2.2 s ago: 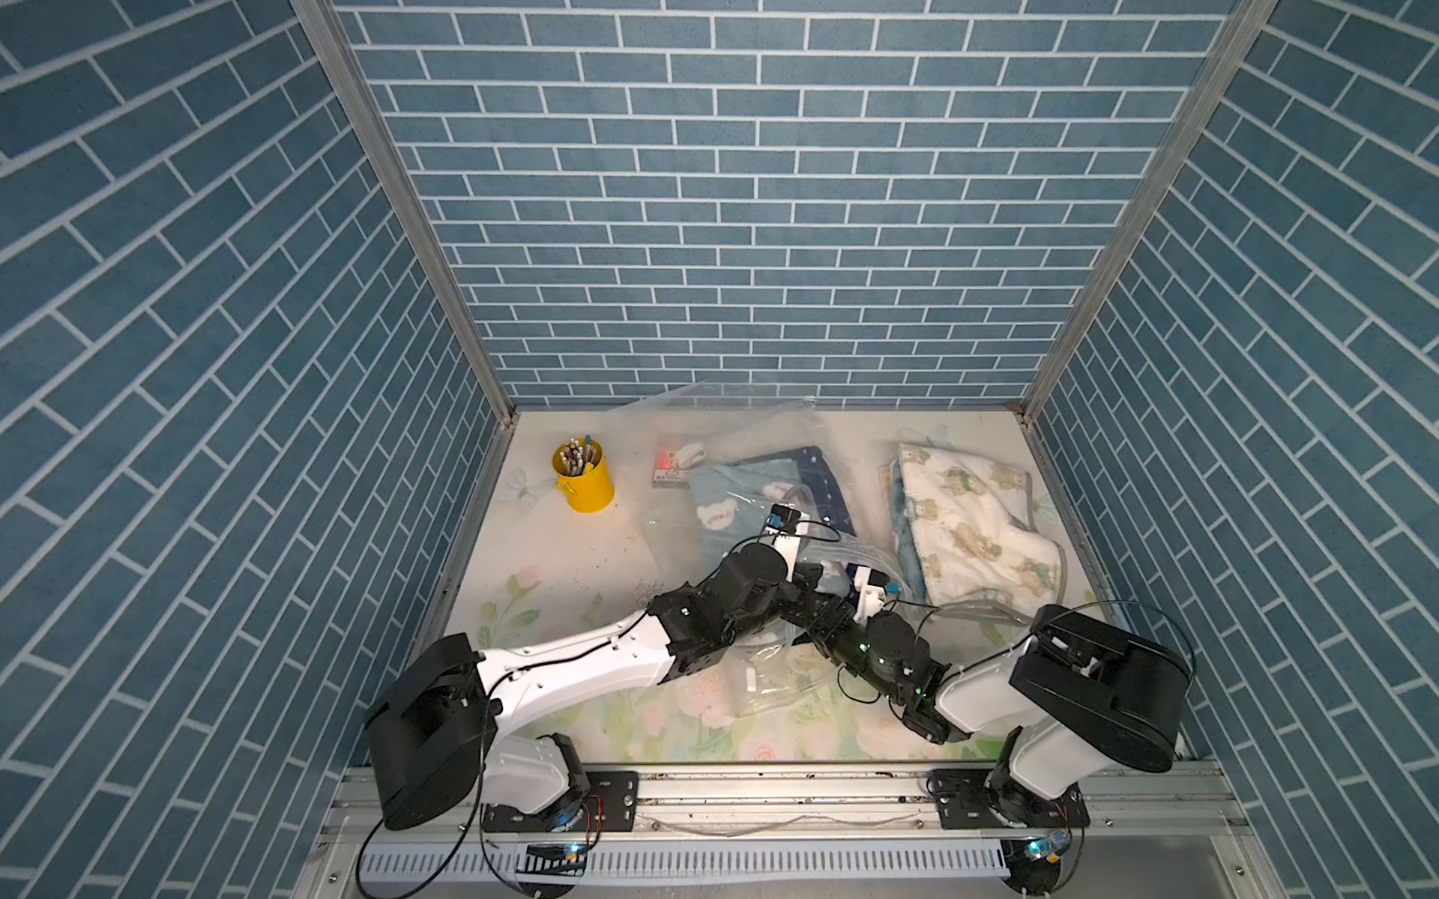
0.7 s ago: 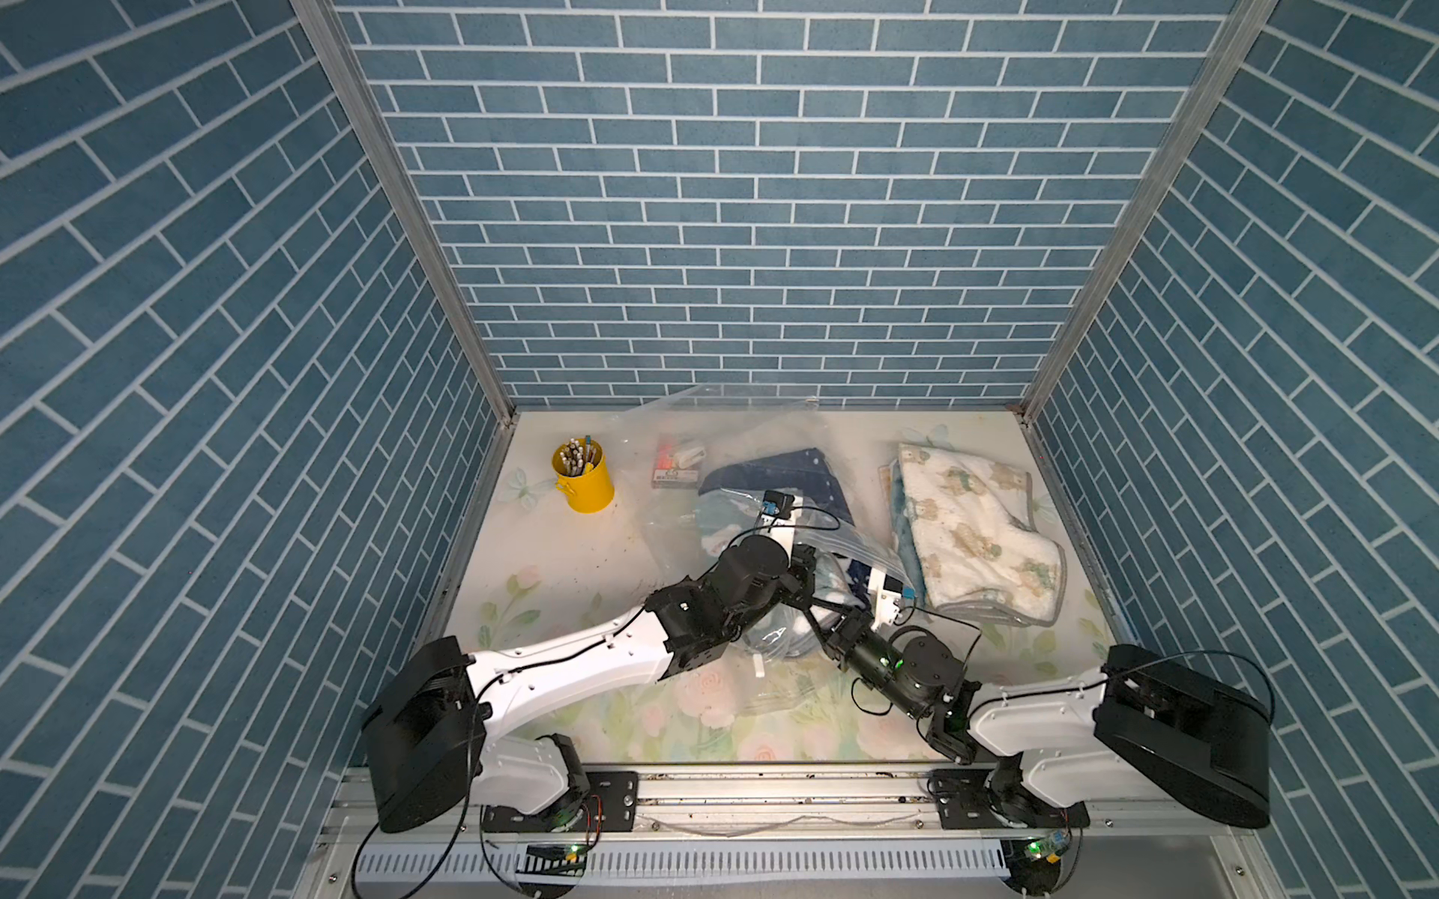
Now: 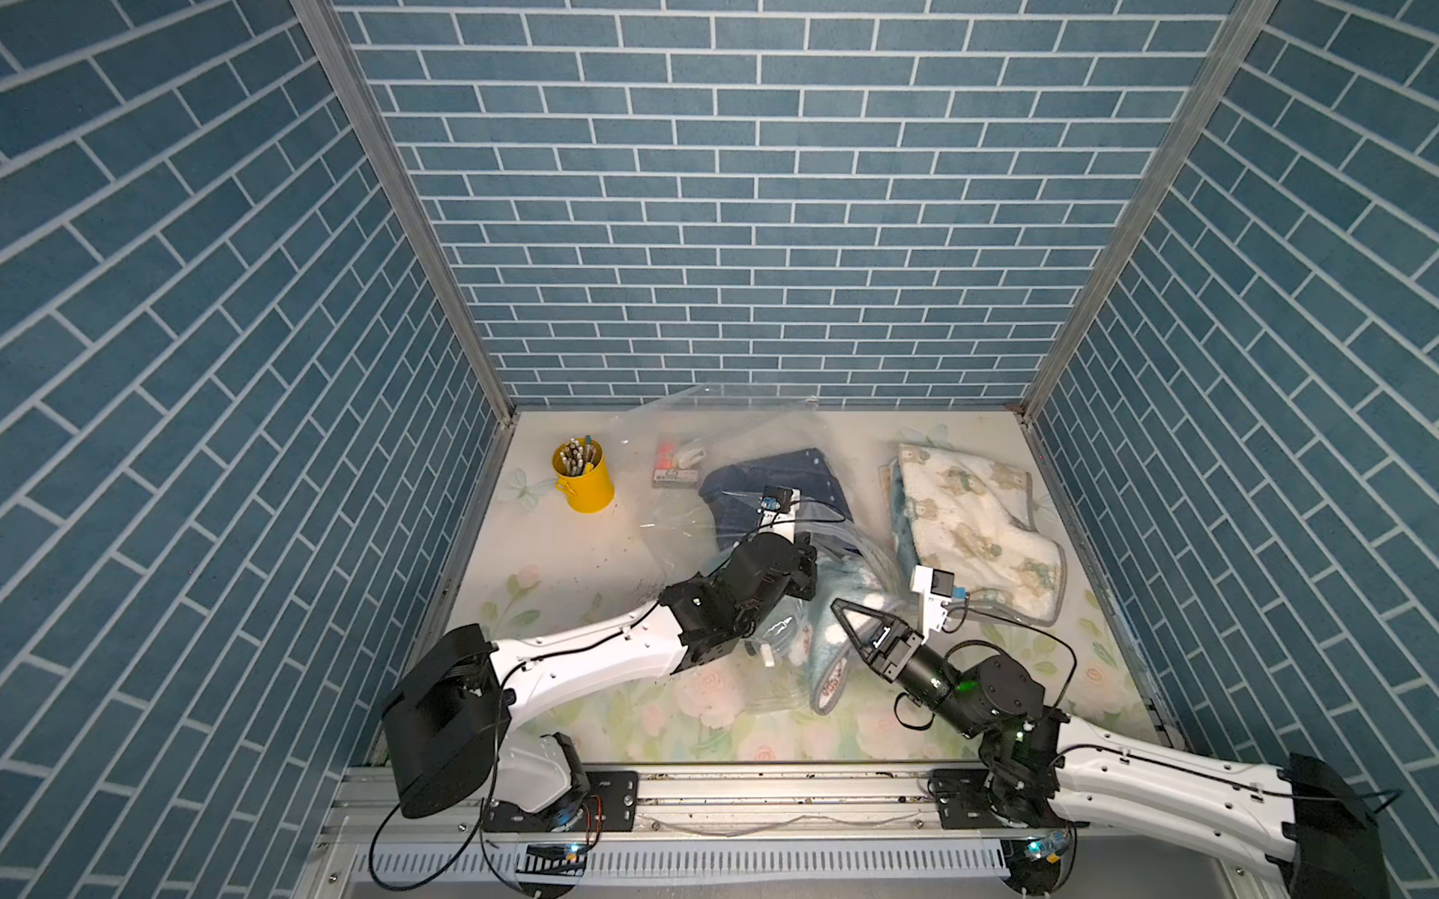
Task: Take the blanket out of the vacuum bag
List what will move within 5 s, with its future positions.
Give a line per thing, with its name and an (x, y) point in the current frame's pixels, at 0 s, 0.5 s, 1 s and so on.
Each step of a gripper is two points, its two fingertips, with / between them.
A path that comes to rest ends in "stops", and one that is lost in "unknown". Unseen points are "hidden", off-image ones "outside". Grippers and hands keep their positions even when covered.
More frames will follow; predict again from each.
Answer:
light blue bear-print blanket: (839, 614) (854, 589) (866, 517) (900, 471) (968, 463) (1023, 457) (1022, 445) (1012, 429) (982, 507) stops
left gripper: (807, 557)/(812, 564) (803, 555)/(807, 562) (791, 561)/(796, 567) (784, 565)/(789, 572) stops
right gripper: (832, 605)/(839, 600) (857, 546)/(863, 542) (886, 439)/(894, 435) (932, 379)/(941, 375) (1003, 388)/(1010, 384) (1058, 397)/(1064, 392) (1054, 395)/(1061, 390) (1039, 422)/(1049, 417) (1005, 532)/(1014, 527) (1000, 546)/(1009, 542) (1001, 556)/(1009, 551)

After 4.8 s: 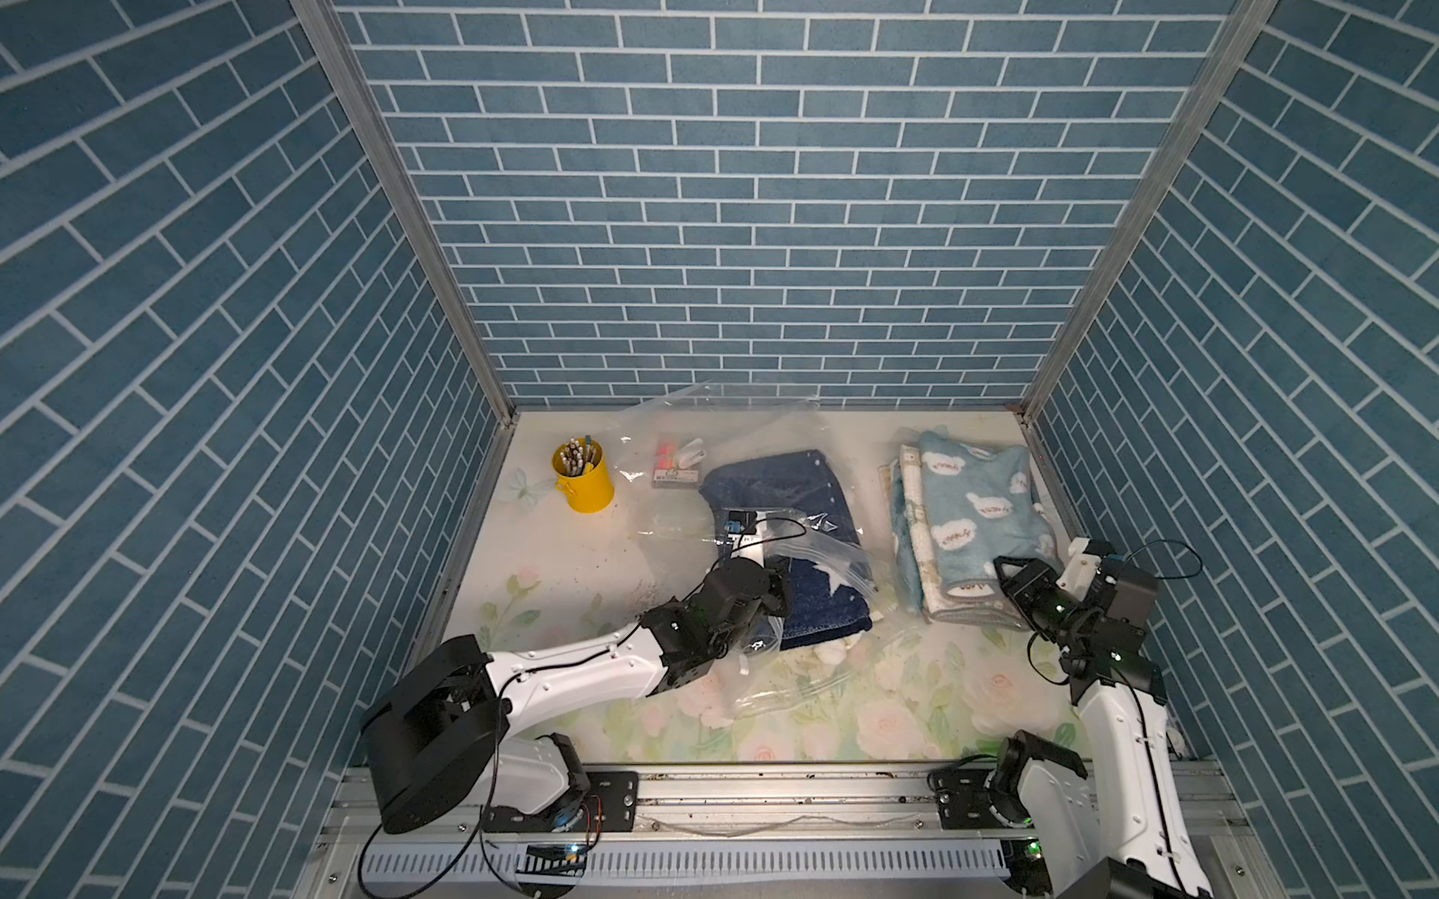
right gripper: (994, 562)/(1003, 557) (1010, 548)/(1016, 544) (986, 521)/(995, 514) (926, 530)/(943, 521) (924, 535)/(940, 526) (926, 540)/(940, 534) (926, 534)/(936, 527) (926, 541)/(935, 534) (976, 551)/(985, 543) (1019, 561)/(1028, 552) (1024, 569)/(1033, 560)

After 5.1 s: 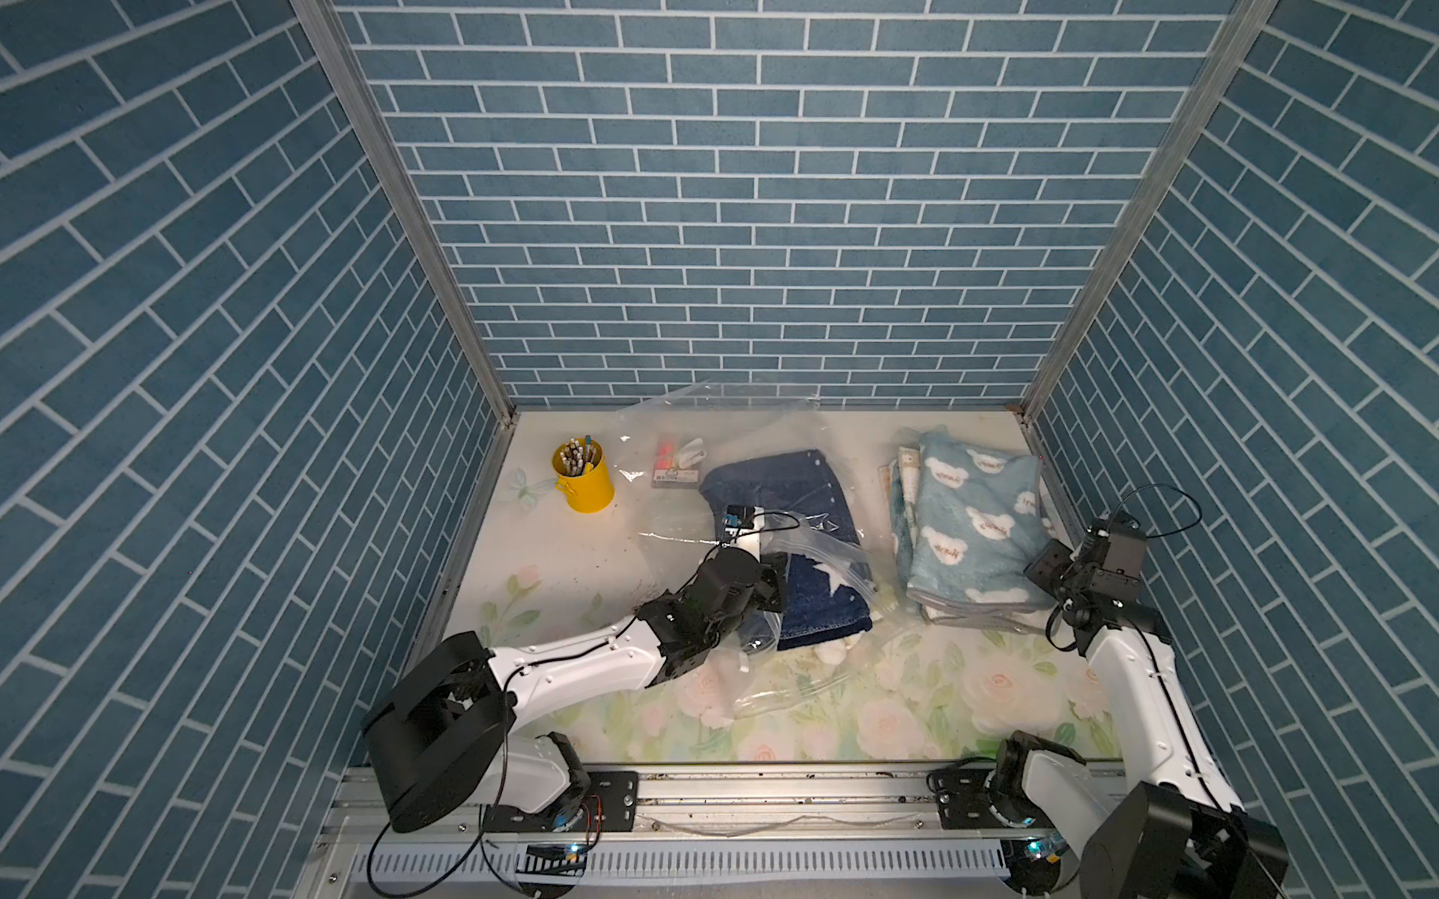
right gripper: (1025, 571)/(1034, 562) (949, 499)/(958, 483) (923, 467)/(930, 454) (920, 457)/(927, 445) (913, 463)/(920, 451) (991, 456)/(999, 441) (1007, 461)/(1016, 447) (1007, 471)/(1015, 458) (1003, 475)/(1010, 463) (992, 470)/(998, 456) (963, 513)/(969, 498)

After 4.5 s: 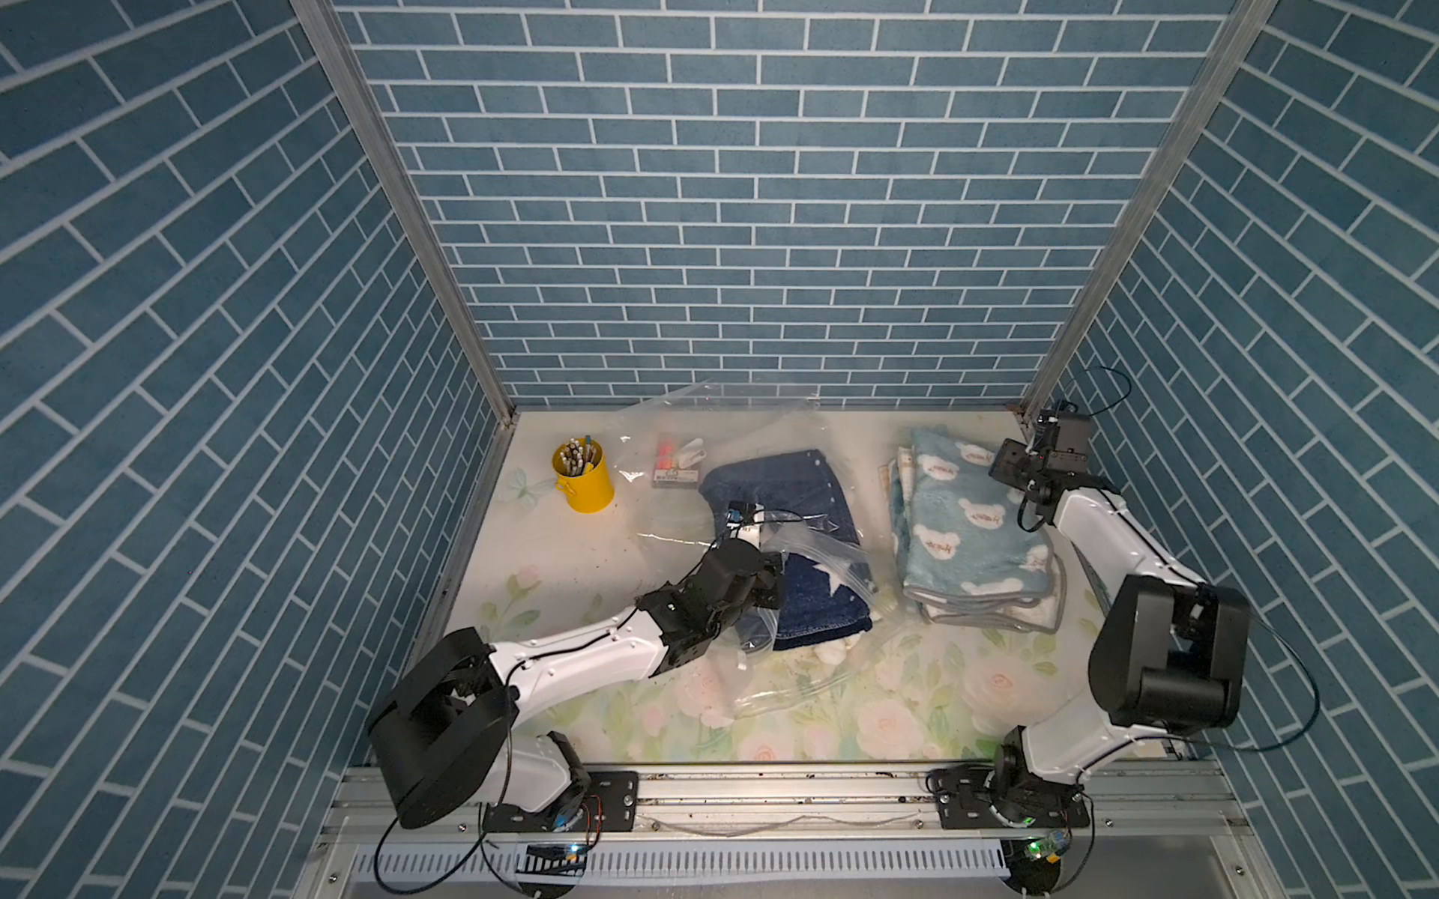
left gripper: (773, 564)/(778, 571) (770, 566)/(774, 573) (766, 569)/(770, 575) (762, 571)/(767, 578) (770, 566)/(775, 573) (779, 564)/(783, 571) (789, 567)/(793, 574) (797, 570)/(801, 577) stops
right gripper: (992, 470)/(998, 456) (963, 513)/(969, 498) (935, 557)/(940, 540) (906, 600)/(911, 582) (835, 651)/(842, 640) (829, 661)/(835, 651) (838, 644)/(846, 635) (829, 634)/(839, 627) (824, 633)/(835, 626) stops

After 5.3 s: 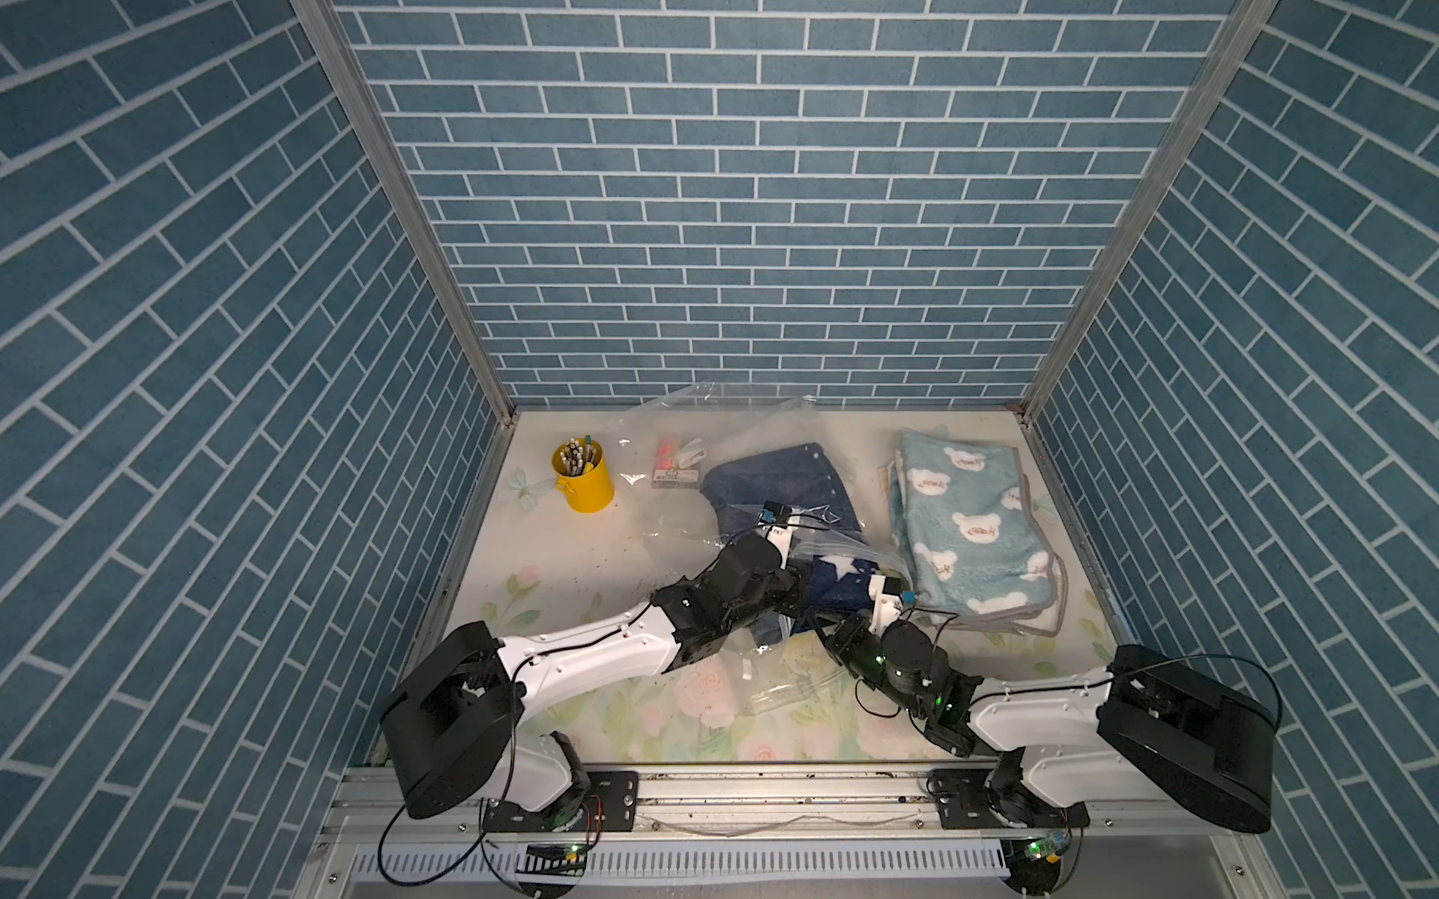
right gripper: (814, 627)/(827, 616) (819, 630)/(832, 621) (822, 628)/(837, 617) (825, 623)/(841, 609) (815, 607)/(831, 596) (810, 611)/(826, 597) (812, 613)/(828, 597) (812, 596)/(828, 582) (812, 600)/(827, 585) (807, 610)/(823, 594) (809, 597)/(825, 584)

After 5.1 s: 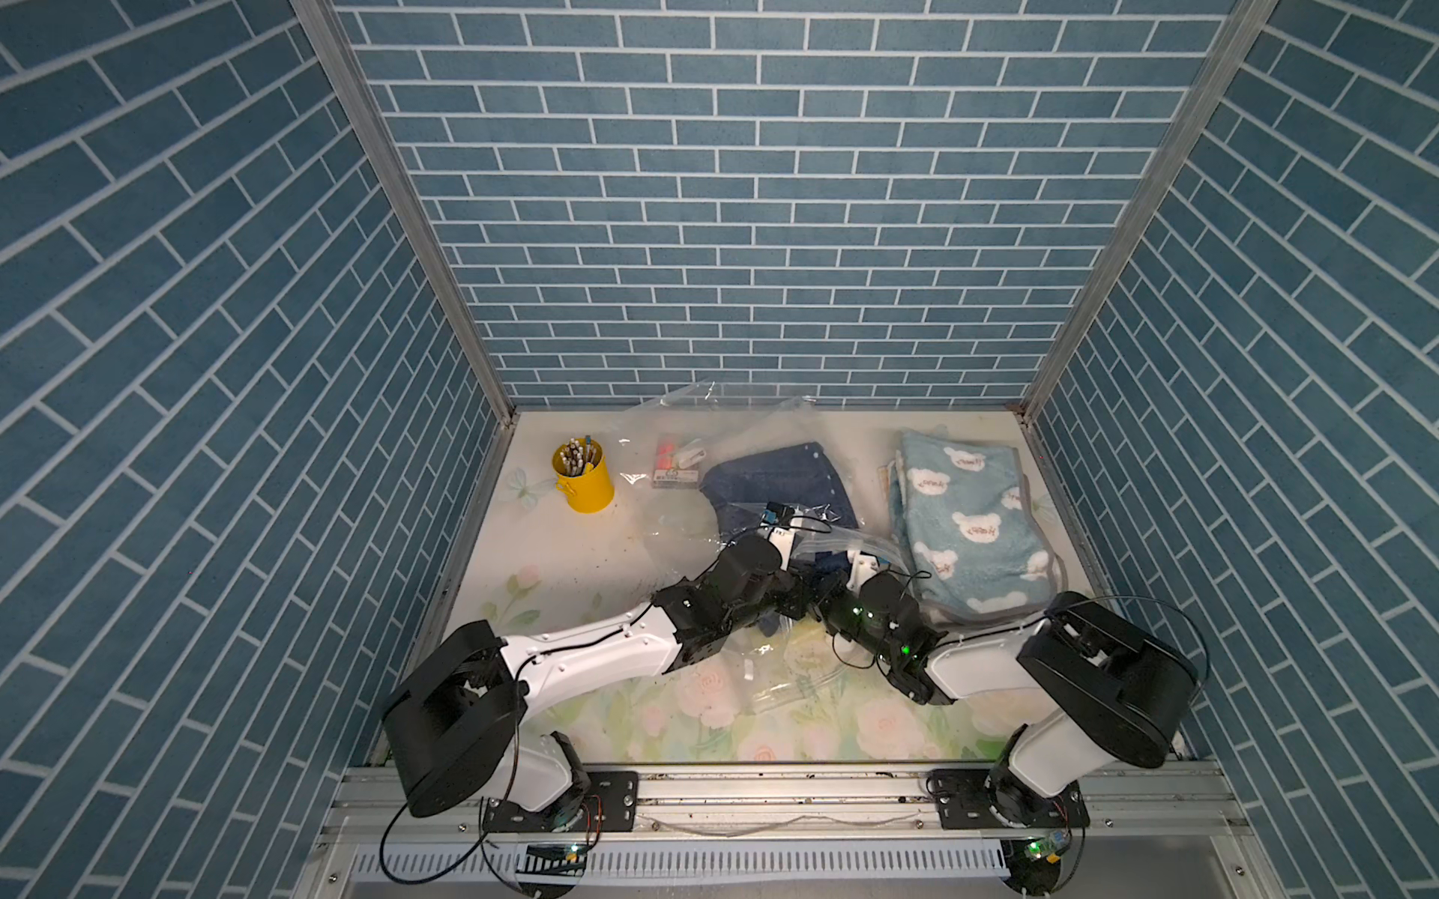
navy star-print blanket: (789, 530) (789, 530) (789, 532) (789, 535) (790, 539) (797, 553) (818, 582) (852, 582) (911, 518) (977, 437) (1016, 436)
right gripper: (809, 596)/(825, 582) (809, 596)/(823, 584) (807, 598)/(819, 587) (805, 600)/(815, 590) (814, 591)/(821, 584) (825, 590)/(832, 583) (822, 575)/(829, 571) (840, 553)/(846, 548) (902, 484)/(909, 479) (975, 403)/(983, 397) (1041, 382)/(1050, 378)

